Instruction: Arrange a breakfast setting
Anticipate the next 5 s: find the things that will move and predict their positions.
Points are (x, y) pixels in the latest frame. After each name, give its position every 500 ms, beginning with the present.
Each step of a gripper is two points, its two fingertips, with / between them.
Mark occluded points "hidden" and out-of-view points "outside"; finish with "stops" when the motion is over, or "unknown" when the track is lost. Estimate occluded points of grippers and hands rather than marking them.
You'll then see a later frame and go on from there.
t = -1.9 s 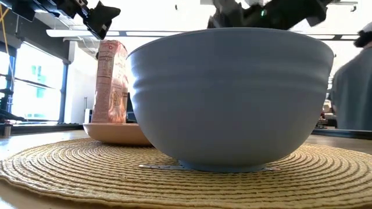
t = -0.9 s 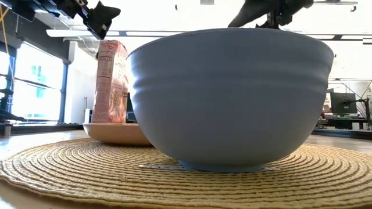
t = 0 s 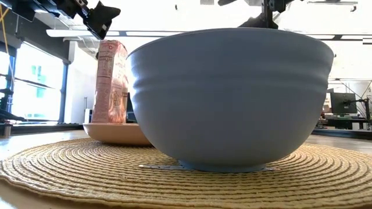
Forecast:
robot's left gripper: (119, 12)/outside (119, 12)/outside (130, 16)/outside (133, 14)/outside outside outside outside outside outside outside outside
robot's right gripper: (216, 17)/(223, 44) outside/(215, 27) outside outside outside outside outside outside stops

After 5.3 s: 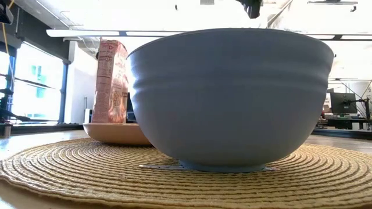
purple-handled spoon: hidden hidden hidden hidden hidden hidden hidden hidden (149, 2) (177, 1) hidden
robot's left gripper: outside outside outside outside outside outside outside outside outside (141, 0)/(141, 0) outside
robot's right gripper: outside outside/(207, 0) outside/(207, 0) outside/(207, 0) outside/(207, 0) outside/(207, 0) outside/(207, 0) outside outside outside/(172, 7) outside/(170, 21)

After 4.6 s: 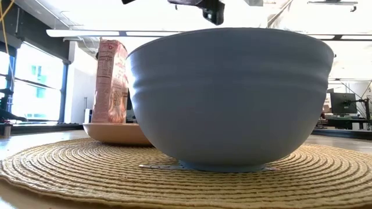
purple-handled spoon: (184, 1) hidden hidden hidden hidden hidden (274, 2) (300, 14) (314, 31) (325, 65) (328, 103)
robot's right gripper: outside/(170, 11) outside/(169, 20) outside/(168, 5) outside outside (219, 0)/(219, 0) (263, 31)/(263, 31) (268, 46)/(268, 46) (274, 70)/(274, 70) (281, 93)/(282, 93) (290, 135)/(290, 135)

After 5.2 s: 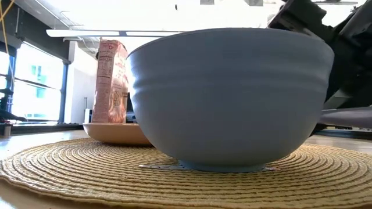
purple-handled spoon: (324, 117) (323, 127) (324, 132) (323, 152) stops
robot's left gripper: outside outside outside outside outside outside outside outside outside (83, 15)/(77, 8) (73, 19)/(64, 11)
robot's right gripper: (288, 141)/(288, 141) (290, 147)/(291, 148) (296, 155)/(297, 156) (292, 153)/(301, 159) (285, 121)/(293, 126) (268, 9)/(273, 15) outside outside outside outside outside

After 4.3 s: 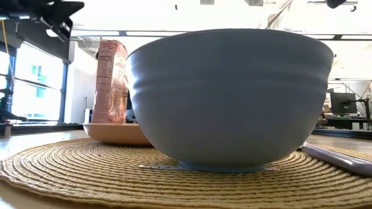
robot's left gripper: (84, 3)/outside (77, 16)/(69, 8) (68, 31)/(57, 23) (67, 31)/(57, 23) (67, 31)/(57, 23) (67, 30)/(57, 23) (73, 33)/(63, 26) (89, 44)/(84, 38) (94, 48)/(90, 42) stops
robot's right gripper: outside outside (326, 6)/(320, 11) (319, 25)/(313, 30) (325, 40)/(319, 44) (325, 39)/(319, 44) (311, 44)/(306, 49) (290, 55)/(287, 58) (286, 57)/(284, 60) stops

